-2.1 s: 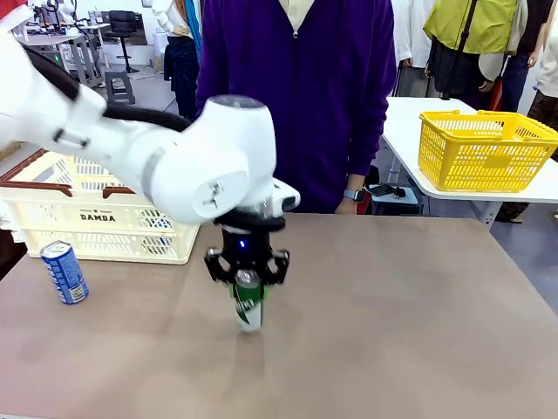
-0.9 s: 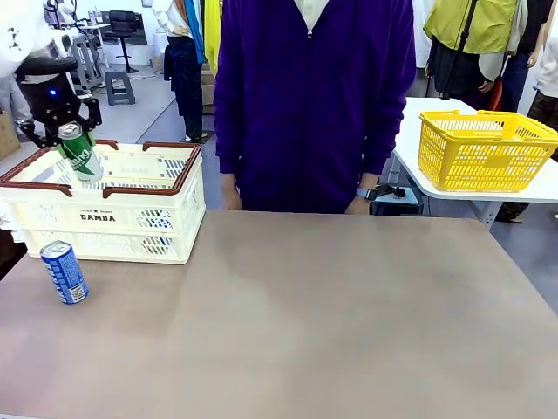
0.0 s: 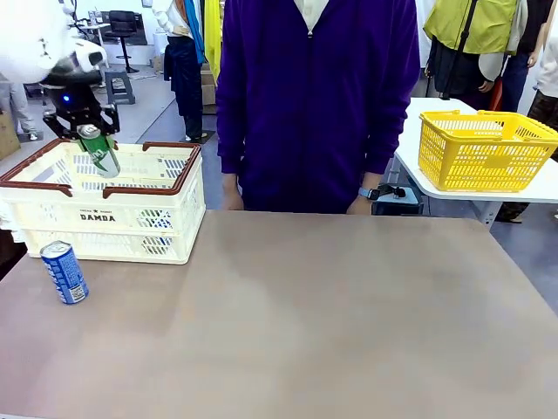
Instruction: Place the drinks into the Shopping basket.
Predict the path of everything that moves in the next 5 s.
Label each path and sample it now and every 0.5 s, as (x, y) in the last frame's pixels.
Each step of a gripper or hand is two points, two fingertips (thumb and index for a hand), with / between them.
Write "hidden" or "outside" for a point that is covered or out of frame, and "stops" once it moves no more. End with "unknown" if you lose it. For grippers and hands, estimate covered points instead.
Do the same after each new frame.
green and white drink can: (99, 151) (105, 185) (110, 203) hidden hidden hidden hidden hidden hidden hidden hidden
human hand on the left: (242, 211)/(235, 218) (243, 211)/(236, 218) (243, 211)/(236, 218) (243, 211)/(236, 218) (242, 211)/(235, 218) (240, 211)/(233, 218) (242, 211)/(235, 218) (243, 211)/(236, 218) (244, 211)/(237, 218) (244, 211)/(237, 218) (251, 141)/(244, 145)
robot's left gripper: (110, 145)/(85, 148) (114, 181)/(93, 180) (116, 187)/(89, 187) (120, 173)/(84, 174) (83, 127)/(50, 146) outside outside outside outside outside (54, 211)/(1, 226)

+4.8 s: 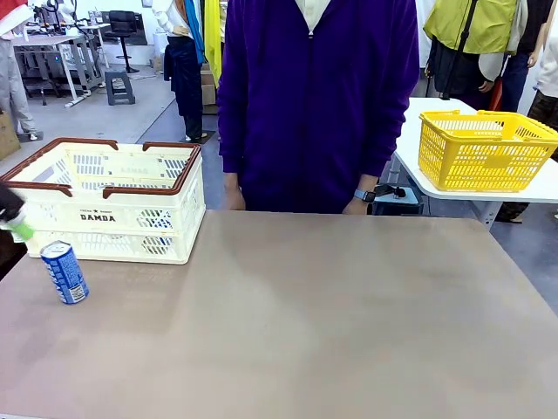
blue drink can: (65, 272) (65, 272) (65, 272) (65, 272) (65, 272) (65, 272) (65, 272) (58, 265) (61, 230) (74, 180) (83, 144)
human hand on the left: (244, 211)/(237, 218) (260, 35)/(254, 36) outside (266, 45)/(258, 33) (260, 105)/(252, 100) (252, 180)/(245, 183) (253, 209)/(246, 216) (264, 211)/(257, 218) (269, 211)/(263, 217) (268, 209)/(262, 214) (266, 209)/(260, 212)
human hand on the right: (344, 214)/(350, 222) (341, 214)/(347, 222) (341, 214)/(347, 222) (342, 214)/(348, 222) (344, 214)/(350, 222) (347, 214)/(354, 222) (355, 214)/(361, 222) (368, 215)/(374, 223) (372, 215)/(378, 222) (369, 215)/(375, 222) (366, 215)/(372, 222)
robot's left gripper: (25, 238)/outside (66, 216)/(13, 221) (68, 214)/(16, 219) (72, 239)/(26, 233) (68, 257)/(23, 250) (76, 265)/(33, 259) (74, 268)/(43, 264) (71, 268)/(45, 265) (18, 180)/outside (49, 88)/(24, 95) (90, 141)/(64, 144)

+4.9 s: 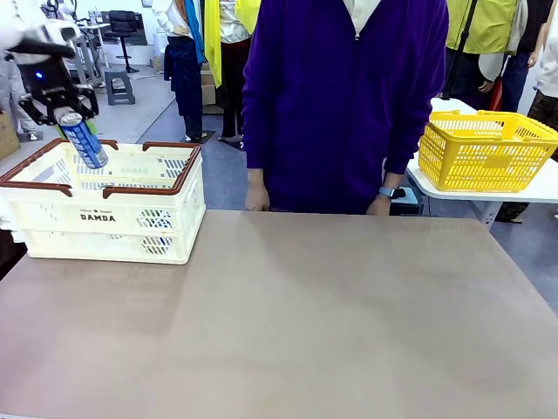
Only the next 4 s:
blue drink can: (84, 140) (81, 162) (82, 187) (92, 208) hidden hidden hidden hidden hidden
human hand on the left: (268, 209)/(261, 212) (261, 209)/(255, 213) (256, 209)/(250, 213) (256, 209)/(250, 213) (255, 209)/(248, 214) (253, 209)/(246, 213) (251, 209)/(244, 213) (247, 209)/(240, 212) (245, 209)/(238, 211)
human hand on the right: (367, 215)/(373, 222) (361, 215)/(367, 222) (357, 215)/(363, 223) (356, 215)/(362, 223) (355, 215)/(361, 223) (352, 215)/(358, 223) (349, 215)/(355, 222) (344, 214)/(350, 221) (341, 214)/(348, 221)
robot's left gripper: (91, 134)/(66, 137) (86, 161)/(60, 163) (87, 176)/(62, 177) (93, 169)/(54, 171) (87, 154)/(44, 159) (22, 180)/outside outside stops

